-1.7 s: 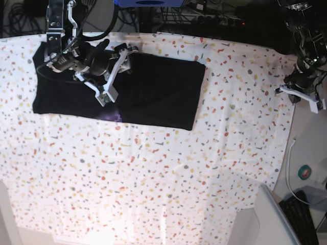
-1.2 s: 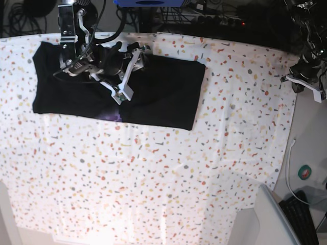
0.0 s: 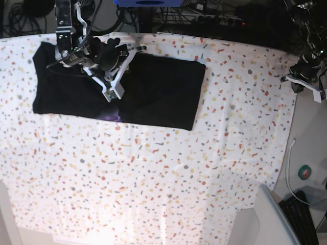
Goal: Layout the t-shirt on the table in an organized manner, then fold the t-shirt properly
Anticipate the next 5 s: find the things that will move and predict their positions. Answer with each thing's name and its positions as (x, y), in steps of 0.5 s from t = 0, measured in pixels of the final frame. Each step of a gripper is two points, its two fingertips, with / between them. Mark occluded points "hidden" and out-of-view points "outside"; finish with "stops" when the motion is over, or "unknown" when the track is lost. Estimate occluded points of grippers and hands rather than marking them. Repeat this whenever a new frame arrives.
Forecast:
black printed t-shirt: (119, 88) (119, 88) (119, 88) (119, 88) (120, 87) (123, 87) (131, 87) stops
robot's left gripper: (296, 91)/(296, 91) (296, 92)/(296, 92) (293, 93)/(293, 93) (230, 112)/(230, 112) (179, 99)/(179, 99) (193, 93)/(192, 93) (208, 107)/(208, 107) (237, 101)/(237, 101) (191, 91)/(191, 91) (194, 90)/(194, 90) (195, 91)/(195, 90)
robot's right gripper: (133, 73)/(132, 73) (131, 66)/(130, 67) (129, 65)/(128, 65) (77, 85)/(67, 85) (20, 86)/(11, 82) (38, 86)/(23, 80) (36, 91)/(20, 86) (50, 61)/(40, 64) (55, 50)/(40, 54) (62, 42)/(48, 46) (54, 47)/(50, 49)

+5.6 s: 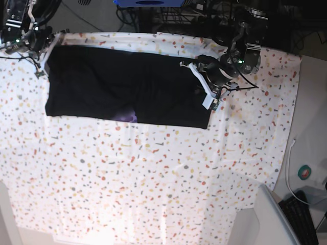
black printed t-shirt: (131, 87) (130, 88) (132, 87) (132, 87) (132, 87) (132, 87) (132, 87) (132, 87) (130, 87) (123, 92) (117, 96)
robot's left gripper: (196, 90)/(196, 90) (195, 92)/(195, 92) (201, 102)/(201, 102) (243, 100)/(243, 100) (242, 88)/(242, 88) (234, 92)/(234, 92) (234, 92)/(234, 92) (233, 92)/(233, 92) (226, 90)/(226, 90) (205, 89)/(205, 89) (200, 91)/(200, 91)
robot's right gripper: (50, 49)/(49, 50) (27, 55)/(19, 57) (40, 96)/(25, 90) (35, 92)/(27, 83) (62, 86)/(52, 80) (59, 89)/(50, 82) (68, 83)/(59, 76) (80, 86)/(71, 80) (66, 83)/(66, 82) (56, 97)/(55, 97) (53, 113)/(51, 112)

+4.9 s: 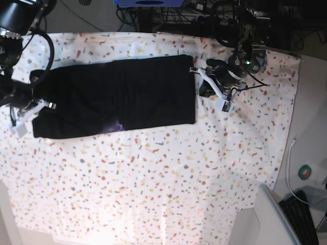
black printed t-shirt: (117, 96) (118, 97) (115, 97) (116, 95) (126, 97) (140, 100) (140, 99) (143, 98) stops
robot's left gripper: (200, 91)/(200, 91) (201, 95)/(201, 94) (198, 100)/(198, 100) (184, 112)/(184, 112) (182, 115)/(182, 115) (181, 117)/(181, 117) (181, 117)/(181, 117) (182, 113)/(182, 113) (188, 107)/(187, 107) (192, 103)/(192, 103) (194, 100)/(194, 100)
robot's right gripper: (54, 110)/(53, 110) (60, 114)/(58, 114) (56, 112)/(54, 111) (56, 106)/(54, 105) (98, 110)/(96, 109) (135, 112)/(133, 111) (139, 109)/(137, 109) (150, 104)/(148, 104) (152, 109)/(150, 108) stops

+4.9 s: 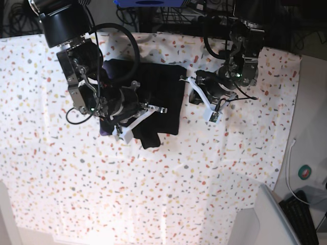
black printed t-shirt: (143, 100) (145, 100) (145, 100) (145, 100) (145, 99) (145, 97) (145, 97) (145, 97) (145, 97) (146, 97) (150, 98)
robot's left gripper: (194, 100)/(194, 100) (235, 96)/(235, 96) (250, 94)/(250, 94) (285, 92)/(285, 92) (291, 89)/(291, 89) (266, 93)/(266, 93) (241, 103)/(241, 103) (196, 110)/(171, 105) (179, 105)/(155, 102) (177, 102)/(175, 102) (167, 124)/(165, 120)
robot's right gripper: (150, 110)/(148, 109) (163, 111)/(152, 107) (195, 101)/(181, 100) (157, 112)/(157, 112) (180, 79)/(179, 79) (187, 74)/(186, 74) (143, 112)/(143, 112) (100, 108)/(100, 108) (60, 114)/(60, 114) (50, 113)/(50, 113) (42, 111)/(42, 110)

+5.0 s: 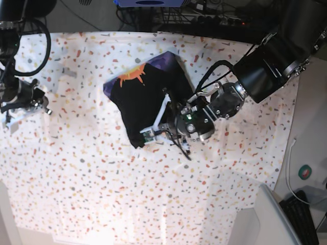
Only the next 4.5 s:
black printed t-shirt: (150, 98) (131, 88) (128, 90) stops
robot's left gripper: (164, 123)/(163, 120) (125, 116)/(125, 112) (124, 117)/(124, 113) (123, 142)/(124, 112) (145, 128)/(144, 128) (144, 76)/(144, 76) (151, 69)/(150, 69) (163, 100)/(163, 100) (213, 37)/(213, 37) outside
robot's right gripper: (42, 110)/(42, 110) (44, 100)/(44, 100) (44, 99)/(44, 99) (45, 100)/(45, 99) (75, 98)/(74, 98) (106, 74)/(106, 74) (99, 67)/(99, 67) (94, 74)/(94, 74) (60, 16)/(60, 16) outside

